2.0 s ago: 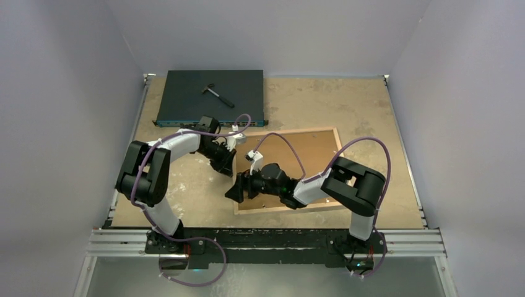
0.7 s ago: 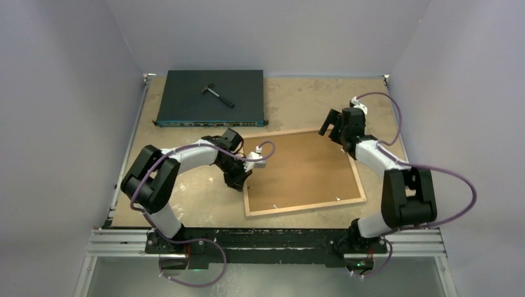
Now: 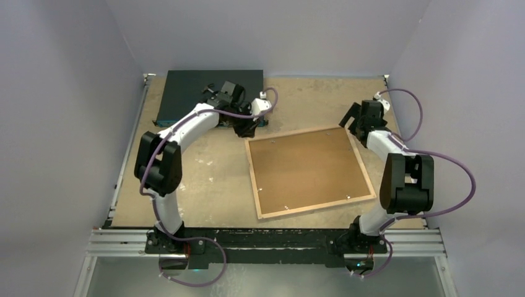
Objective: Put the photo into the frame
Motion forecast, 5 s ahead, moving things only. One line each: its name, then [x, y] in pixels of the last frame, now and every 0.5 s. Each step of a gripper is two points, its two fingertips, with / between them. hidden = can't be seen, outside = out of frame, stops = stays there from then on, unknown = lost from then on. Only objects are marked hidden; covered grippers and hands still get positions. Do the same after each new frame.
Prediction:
robot's left gripper: [253, 133]/[255, 137] [257, 129]/[259, 131] [257, 136]/[258, 138] [247, 147]/[247, 148] [244, 146]/[244, 147] [246, 145]/[246, 146] [248, 145]/[249, 146] [259, 161]/[259, 162] [255, 178]/[256, 180] [253, 165]/[256, 169] [257, 169]/[260, 172]
robot's right gripper: [346, 123]/[365, 134] [349, 129]/[366, 142] [340, 122]/[356, 135] [321, 109]/[337, 119] [341, 145]/[359, 160] [339, 175]/[355, 192] [338, 164]/[353, 182] [353, 148]/[367, 167] [354, 137]/[370, 153] [296, 134]/[315, 142] [262, 158]/[277, 165]

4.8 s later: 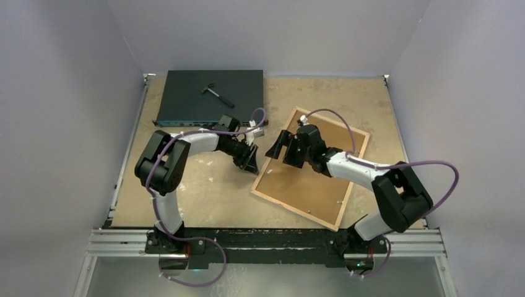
robot's right gripper: [267, 154]/[283, 160] [261, 162]/[275, 171] [260, 162]/[272, 171] [257, 161]/[270, 170] [252, 162]/[265, 169] [253, 158]/[268, 164] [252, 174]/[268, 180] [249, 168]/[264, 174] stops

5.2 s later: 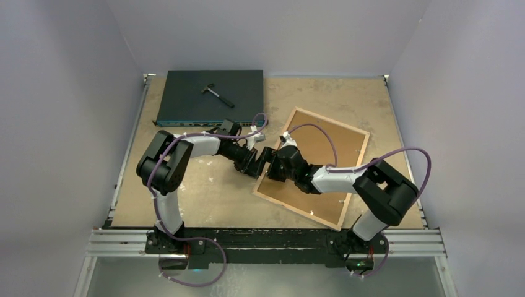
robot's left gripper: [258, 176]/[259, 177] [262, 158]/[264, 160] [270, 148]/[273, 150] [273, 147]/[275, 148] [273, 148]/[275, 149] [274, 148]/[274, 149] [274, 148]/[275, 149] [274, 148]/[274, 149] [269, 151]/[270, 152] [263, 168]/[264, 169] [264, 175]/[264, 177]
robot's right gripper: [250, 168]/[267, 172] [267, 141]/[282, 146] [293, 124]/[309, 132] [287, 120]/[302, 128] [284, 116]/[297, 125] [282, 116]/[294, 124] [280, 115]/[291, 123] [277, 116]/[289, 123] [284, 105]/[299, 113] [357, 130]/[371, 148] [352, 129]/[365, 146]

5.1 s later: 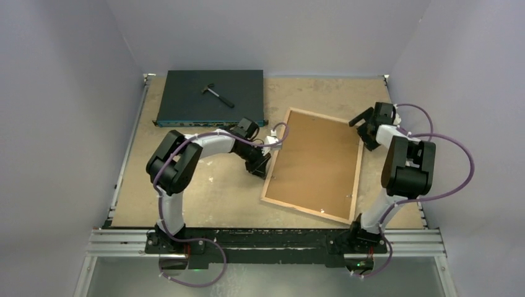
wooden picture frame with photo: [317, 164] [330, 162] [327, 154] [325, 157] [320, 161] [315, 169] stops
robot's left gripper: [266, 176]/[266, 178] [294, 187]/[294, 188] [304, 193]/[304, 195] [303, 193]/[304, 198] [247, 133]/[252, 140] [236, 148]/[246, 157] [215, 129]/[230, 143] [208, 129]/[227, 141] [209, 133]/[228, 142] [242, 161]/[250, 166] [251, 166]/[254, 168]
robot's right gripper: [351, 126]/[363, 143] [337, 106]/[351, 121] [306, 98]/[321, 109] [302, 101]/[317, 110] [292, 105]/[307, 113] [273, 117]/[288, 122] [293, 105]/[310, 111] [287, 118]/[303, 124] [259, 150]/[276, 151] [259, 164]/[275, 164] [255, 168]/[268, 167]

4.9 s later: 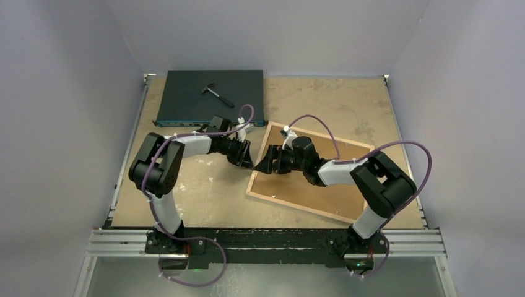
robot's left gripper: [251, 166]/[254, 168] [254, 168]/[255, 168] [255, 168]/[255, 168] [255, 168]/[255, 168] [255, 168]/[255, 168] [255, 168]/[255, 168] [255, 168]/[255, 168] [241, 157]/[250, 161] [216, 136]/[230, 141] [209, 133]/[223, 138] [208, 143]/[215, 167]
robot's right gripper: [255, 167]/[269, 167] [251, 168]/[263, 167] [250, 168]/[262, 167] [249, 169]/[260, 167] [248, 169]/[260, 167] [249, 171]/[261, 168] [248, 171]/[259, 168] [245, 177]/[258, 166] [256, 204]/[265, 193] [261, 196]/[262, 195] [252, 180]/[252, 179]

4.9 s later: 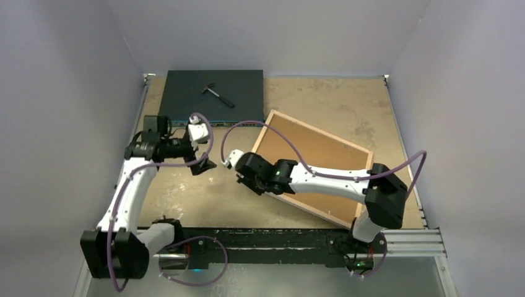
wooden picture frame with photo: [310, 167] [301, 163] [295, 163] [293, 162] [293, 163] [294, 165] [295, 165] [295, 165] [295, 163] [295, 159] [305, 143]
robot's left gripper: [208, 142]/[217, 164] [210, 140]/[213, 163] [231, 151]/[224, 165] [229, 155]/[227, 159] [232, 159]/[230, 162] [230, 157]/[229, 161] [230, 156]/[229, 160] [230, 155]/[229, 159] [230, 146]/[229, 156] [217, 99]/[230, 128] [211, 81]/[231, 106]
robot's right gripper: [254, 183]/[255, 183] [243, 161]/[244, 160] [232, 158]/[233, 158] [232, 162]/[233, 161] [229, 162]/[243, 143] [259, 163]/[275, 139] [253, 188]/[262, 159] [265, 183]/[272, 166] [272, 171]/[274, 165] [272, 143]/[276, 138] [283, 110]/[288, 107]

